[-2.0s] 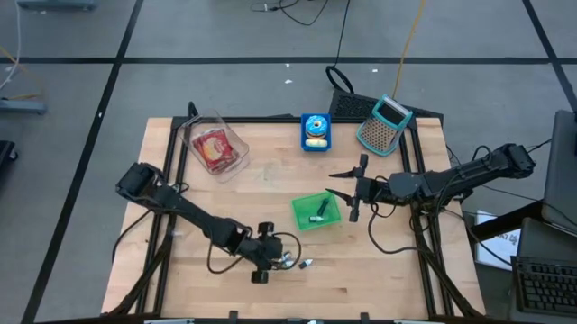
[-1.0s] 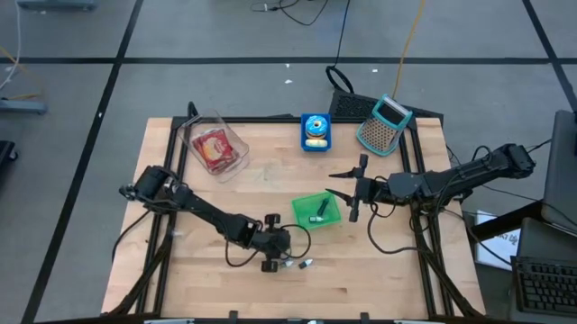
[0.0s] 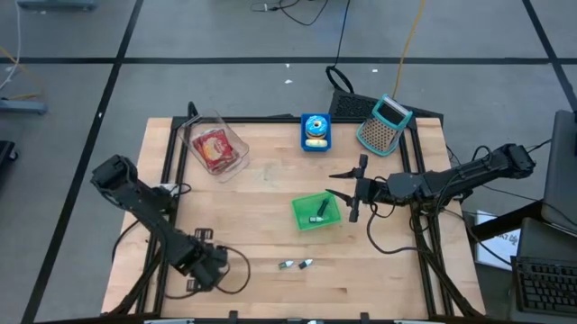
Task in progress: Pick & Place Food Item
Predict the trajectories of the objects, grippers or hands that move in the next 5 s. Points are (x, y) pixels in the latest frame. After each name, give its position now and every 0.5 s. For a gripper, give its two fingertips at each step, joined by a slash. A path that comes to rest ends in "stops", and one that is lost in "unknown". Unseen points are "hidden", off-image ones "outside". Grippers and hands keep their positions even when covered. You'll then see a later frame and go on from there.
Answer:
small dark white-capped bottle: (223, 269) hidden hidden hidden hidden hidden hidden hidden hidden hidden (317, 212)
robot's left gripper: (208, 255)/(206, 266) (209, 264)/(205, 282) (209, 260)/(204, 277) (210, 264)/(207, 274) (212, 265)/(209, 272) (209, 260)/(202, 272) (204, 258)/(196, 268) (211, 261)/(208, 266) (234, 251)/(232, 256) (298, 218)/(298, 223) (316, 210)/(316, 215)

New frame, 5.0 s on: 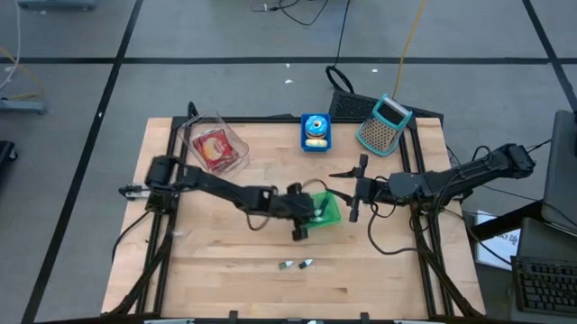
small dark white-capped bottle: (317, 212) hidden hidden (315, 224) stops
small green white-capped bottle: (286, 265) (286, 265) (286, 265) (286, 265) hidden hidden hidden hidden hidden (320, 243) (333, 251)
robot's left gripper: (316, 210)/(316, 215) (321, 214)/(321, 219) (315, 206)/(315, 221) (285, 227)/(284, 245) (287, 255)/(288, 273) (286, 257)/(289, 273) (282, 254)/(287, 270) (281, 256)/(284, 267) (289, 251)/(290, 255) (309, 221)/(310, 226) (312, 214)/(312, 215)
robot's right gripper: (327, 188)/(329, 176) (327, 188)/(329, 177) (327, 188)/(329, 177) (327, 189)/(329, 177) (327, 189)/(329, 177) (327, 190)/(329, 179) (328, 191)/(330, 180) (328, 191)/(330, 180) (328, 191)/(330, 180) (328, 191)/(330, 180) (336, 225)/(333, 214)

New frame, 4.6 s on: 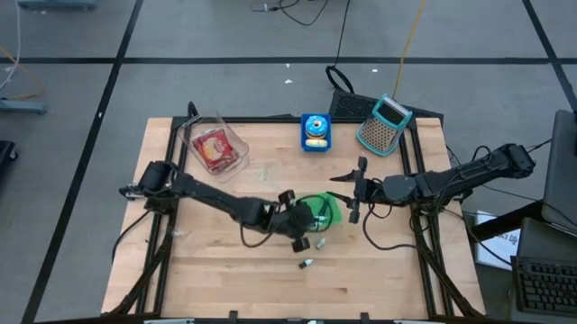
small green white-capped bottle: (320, 243) (337, 252) (353, 262) (351, 262) (348, 262) (342, 257) (328, 230) hidden (325, 220) stops
robot's left gripper: (311, 217)/(312, 221) (312, 214)/(312, 215) (313, 213)/(313, 215) (313, 213)/(314, 215) (316, 213)/(316, 215) (316, 213)/(317, 215) (315, 207)/(316, 210) (314, 213)/(314, 215) stops
robot's right gripper: (328, 191)/(330, 180) (345, 240)/(340, 229) (356, 263)/(349, 252) (357, 267)/(350, 258) (353, 264)/(348, 257) (347, 261)/(345, 258) (331, 232)/(330, 229) (325, 215)/(324, 209) (323, 239)/(319, 226) (317, 263)/(312, 251) (312, 269)/(307, 259)

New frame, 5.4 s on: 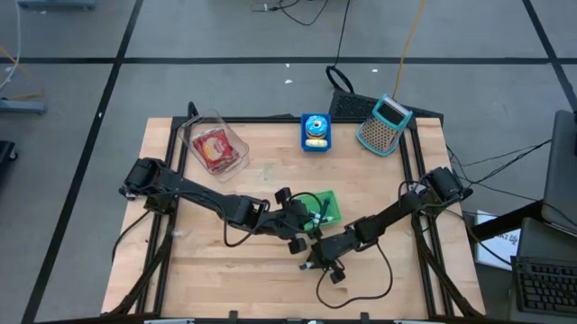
small black white-capped bottle: (306, 265) (307, 261) (315, 214) (315, 207) (306, 206) stops
robot's left gripper: (311, 216)/(312, 218) (310, 214)/(311, 216) (292, 212)/(292, 215) (283, 208)/(283, 211) (260, 202)/(260, 205) (242, 197)/(242, 199) (233, 196)/(233, 198) stops
robot's right gripper: (310, 267)/(307, 262) (310, 262)/(308, 259) (319, 221)/(319, 217) (322, 207)/(322, 202) (329, 202)/(329, 197) (353, 186)/(353, 181) (364, 185)/(365, 180) stops

